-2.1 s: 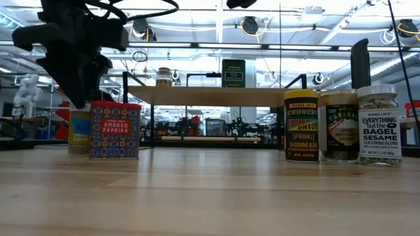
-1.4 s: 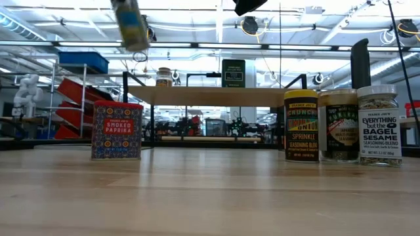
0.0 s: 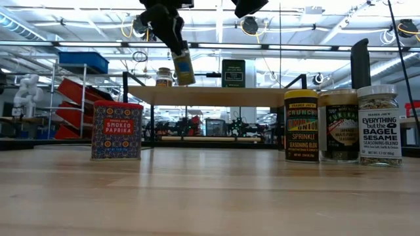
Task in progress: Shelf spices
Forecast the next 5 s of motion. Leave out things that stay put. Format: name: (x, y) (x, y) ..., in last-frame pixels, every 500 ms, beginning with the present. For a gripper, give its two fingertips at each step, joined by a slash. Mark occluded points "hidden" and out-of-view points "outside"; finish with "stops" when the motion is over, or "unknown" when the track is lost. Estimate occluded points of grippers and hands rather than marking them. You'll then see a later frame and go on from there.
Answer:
spice jar with yellow and blue label: (182, 64) (181, 50) (182, 49) (183, 47) (183, 47) stops
robot's left gripper: (184, 53)/(180, 54) (183, 42)/(177, 40) (184, 38)/(178, 37) (185, 38)/(179, 36) stops
robot's right gripper: outside/(240, 18) (204, 25)/(205, 32) (195, 42)/(197, 47) (186, 49)/(190, 53) (181, 51)/(185, 54) (182, 52)/(184, 53) (181, 50)/(183, 52) stops

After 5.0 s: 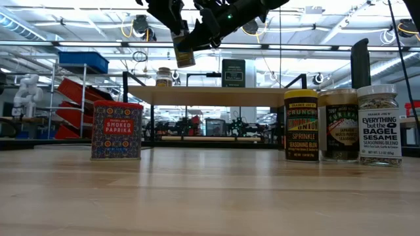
spice jar with yellow and blue label: (182, 44) (183, 45) (183, 45) (180, 51) (176, 59) (176, 62) (175, 64) (175, 65) (174, 66) (174, 69) (176, 70)
robot's left gripper: (185, 35)/(179, 34) (185, 36)/(179, 35) (182, 32)/(177, 32) (173, 11)/(170, 12) outside stops
robot's right gripper: (179, 48)/(181, 50) (179, 48)/(182, 50) (180, 48)/(183, 51) (178, 59)/(180, 61) (175, 64)/(178, 67) (173, 69)/(176, 72) (173, 68)/(176, 70) (173, 69)/(176, 71) (172, 71)/(176, 74) stops

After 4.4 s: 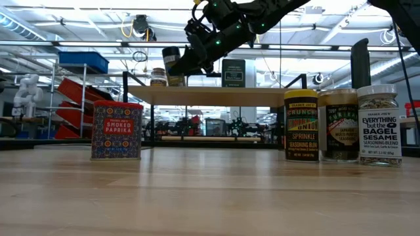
robot's left gripper: outside outside outside outside outside outside outside outside (139, 3)/outside (127, 66)/(125, 55) (124, 84)/(124, 84)
robot's right gripper: (172, 73)/(175, 75) (172, 73)/(176, 75) (172, 72)/(176, 76) (171, 70)/(176, 73) (170, 68)/(175, 72) (168, 66)/(174, 71) (168, 47)/(175, 54) outside/(209, 2) outside (299, 25)/(284, 39) (307, 10)/(292, 26)

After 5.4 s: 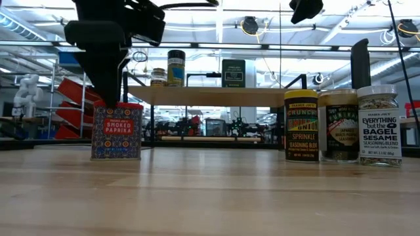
smoked paprika tin: (117, 130) (115, 130) (115, 130) (132, 105) (160, 63) (189, 21) (203, 22) (203, 44) (200, 58) (201, 63) (200, 69)
robot's left gripper: (117, 102)/(113, 108) (122, 120)/(116, 122) (125, 120)/(120, 122) (121, 119)/(113, 120) (157, 50)/(148, 40) (194, 5)/outside (203, 16)/(202, 14) (205, 38)/(203, 35) (203, 51)/(201, 49) (204, 57)/(202, 55) (204, 63)/(200, 62)

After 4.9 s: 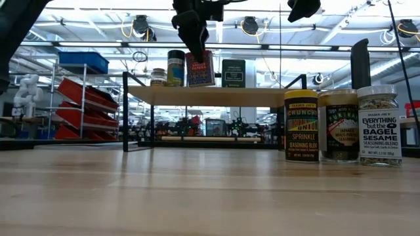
smoked paprika tin: (200, 69) (198, 71) (197, 71) (199, 74) (197, 75) (196, 75) (196, 76) (196, 76) (196, 76) (195, 75) (192, 75)
robot's left gripper: (204, 62)/(201, 61) (201, 64)/(199, 63) (201, 64)/(199, 63) (203, 68)/(200, 66) (201, 71)/(198, 69) (201, 71)/(198, 70) (200, 72)/(196, 71) (198, 72)/(194, 72) (197, 72)/(193, 71) (196, 72)/(192, 71) (192, 72)/(188, 71)

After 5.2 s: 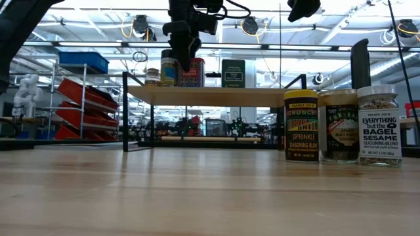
robot's left gripper: (191, 73)/(186, 71) (189, 73)/(184, 72) (189, 73)/(185, 72) (189, 74)/(185, 73) (188, 74)/(184, 73) (189, 74)/(183, 73) (195, 63)/(190, 62) (200, 42)/(197, 43) outside outside (201, 30)/(201, 29)
robot's right gripper: (305, 4)/(290, 21) (305, 4)/(290, 21) (305, 4)/(290, 21) (305, 4)/(290, 21) (306, 3)/(290, 21) (306, 3)/(290, 21) (306, 3)/(290, 21) (304, 3)/(289, 20) (272, 15)/(265, 23) (256, 38)/(254, 41) (259, 48)/(257, 50)

